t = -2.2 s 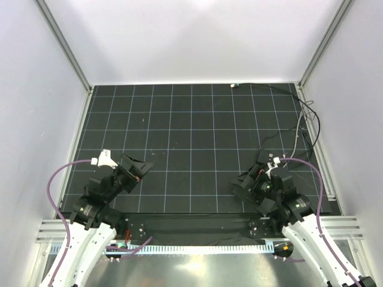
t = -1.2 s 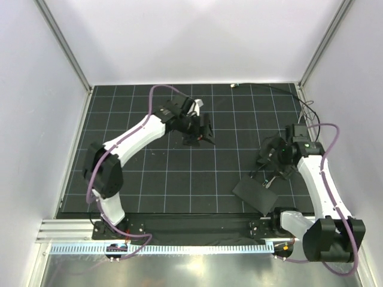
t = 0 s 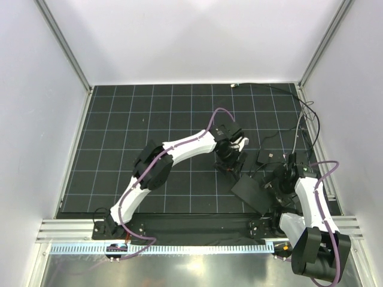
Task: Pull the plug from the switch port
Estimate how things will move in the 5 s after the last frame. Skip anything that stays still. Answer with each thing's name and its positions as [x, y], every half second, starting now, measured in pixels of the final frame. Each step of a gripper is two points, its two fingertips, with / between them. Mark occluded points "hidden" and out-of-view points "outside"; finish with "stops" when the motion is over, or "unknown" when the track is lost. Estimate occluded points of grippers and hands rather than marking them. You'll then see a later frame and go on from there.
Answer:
black network switch: [253, 195] [249, 192] [247, 190] [245, 187] [244, 185] stops
left gripper: [240, 179]/[237, 179] [237, 175]/[234, 176] [236, 172]/[233, 174] [237, 174]/[234, 175] [237, 176]/[234, 177] [241, 177]/[238, 178] [245, 176]/[242, 178] [247, 177]/[245, 178] [247, 178]/[244, 179] stops
right gripper: [261, 183]/[276, 202] [262, 176]/[274, 196] [262, 172]/[272, 193] [258, 172]/[267, 194] [264, 162]/[273, 184] [268, 158]/[275, 177] [262, 165]/[268, 178] [256, 171]/[261, 180] [255, 171]/[259, 179] [254, 173]/[257, 178] [254, 173]/[256, 177]

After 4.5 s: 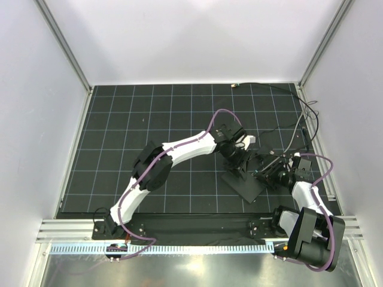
black network switch: [244, 185] [243, 184] [240, 181] [238, 177] [238, 176] [238, 176] [238, 176] [237, 176] [236, 175] stops
grey ethernet cable: [290, 145] [289, 145] [288, 143] [287, 141] [287, 141] [287, 141] [287, 141] [287, 140] [287, 138] [288, 135] [292, 128]
left gripper: [246, 179]/[244, 181] [245, 179]/[242, 181] [243, 175]/[239, 177] [241, 171]/[237, 173] [241, 171]/[238, 172] [241, 171]/[238, 172] [241, 171]/[238, 172] [239, 171]/[236, 172] [238, 170]/[235, 171] [238, 170]/[235, 171] [232, 171]/[229, 172]
right gripper: [254, 173]/[257, 178] [254, 173]/[256, 177] [251, 170]/[252, 174] [248, 167]/[249, 171] [249, 165]/[251, 171] [249, 166]/[251, 171] [249, 167]/[250, 171] [248, 167]/[249, 170] [251, 165]/[251, 167] [256, 161]/[257, 163] [266, 156]/[267, 159]

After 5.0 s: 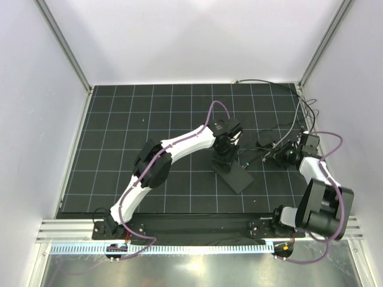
grey ethernet cable: [292, 127] [291, 132] [289, 138] [289, 139] [289, 139] [290, 135] [298, 100] [251, 93] [207, 117] [193, 142] [193, 142]
black power adapter with cord: [266, 145] [266, 145] [266, 145] [266, 145] [266, 145] [266, 145] [273, 130] [275, 124] stops
left gripper: [230, 172]/[227, 172] [227, 164]/[225, 164] [224, 155]/[222, 157] [227, 157]/[224, 158] [227, 160]/[225, 160] [223, 160]/[221, 160] [209, 147]/[206, 148] [181, 129]/[178, 130] [164, 121]/[161, 122] [171, 123]/[169, 125] [214, 145]/[212, 146]
right gripper: [267, 155]/[269, 158] [267, 150]/[271, 155] [268, 145]/[273, 152] [276, 138]/[283, 146] [287, 128]/[294, 136] [287, 130]/[292, 134] [295, 98]/[298, 100] [249, 92]/[251, 94] [206, 115]/[208, 118] [195, 136]/[199, 140] [226, 144]/[232, 152]

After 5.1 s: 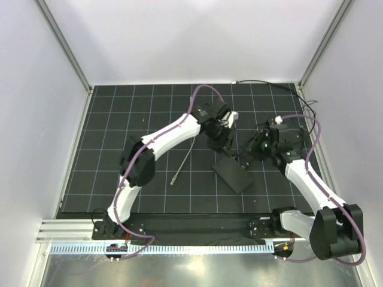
left gripper: [231, 155]/[229, 157] [235, 171]/[232, 173] [236, 172]/[233, 173] [235, 171]/[232, 172] [235, 170]/[232, 172] [235, 171]/[232, 172] [235, 173]/[232, 174] [235, 173]/[232, 175] [233, 172]/[230, 173] [232, 172]/[229, 173] [231, 169]/[228, 170]
right gripper: [242, 149]/[248, 158] [245, 163]/[249, 170] [245, 164]/[248, 170] [244, 164]/[247, 170] [244, 165]/[246, 169] [245, 165]/[246, 168] [246, 163]/[247, 166] [248, 161]/[249, 164] [253, 150]/[254, 153] [271, 143]/[275, 151] [278, 148]/[286, 159]

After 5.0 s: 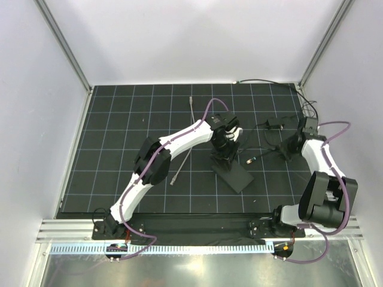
black ethernet cable: [316, 113] [316, 113] [316, 113] [312, 96] [293, 71] [286, 57] [246, 106] [225, 137] [224, 141] stops
left gripper: [231, 169]/[228, 170] [230, 170]/[227, 171] [230, 170]/[227, 171] [228, 168]/[225, 169] [210, 147]/[208, 148] [199, 134]/[197, 135] [181, 124]/[178, 125] [173, 120]/[170, 121] [178, 123]/[175, 124] [216, 152]/[214, 153] [233, 167]/[230, 168]
right gripper: [278, 148]/[286, 159] [292, 137]/[299, 147] [292, 142]/[296, 147] [298, 122]/[300, 125] [277, 86]/[279, 89] [258, 86]/[260, 89] [204, 128]/[206, 131] [174, 149]/[178, 152] [188, 142]/[199, 148] [229, 149]/[237, 157] [243, 152]/[250, 160]

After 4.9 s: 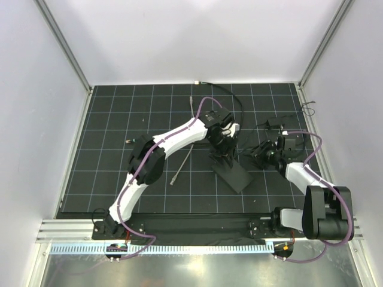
left gripper: [233, 167]/[230, 168] [232, 170]/[229, 171] [233, 170]/[230, 171] [234, 170]/[231, 171] [234, 170]/[231, 171] [234, 170]/[231, 171] [233, 169]/[230, 170] [232, 169]/[229, 171] [231, 170]/[228, 171] [228, 167]/[225, 168] [220, 157]/[218, 158]
right gripper: [244, 152]/[251, 160] [239, 152]/[244, 158] [235, 155]/[238, 161] [235, 155]/[238, 160] [235, 156]/[237, 160] [234, 156]/[236, 159] [234, 155]/[235, 158] [234, 155]/[235, 158] [235, 153]/[237, 156] [239, 147]/[240, 150] [244, 131]/[245, 133]

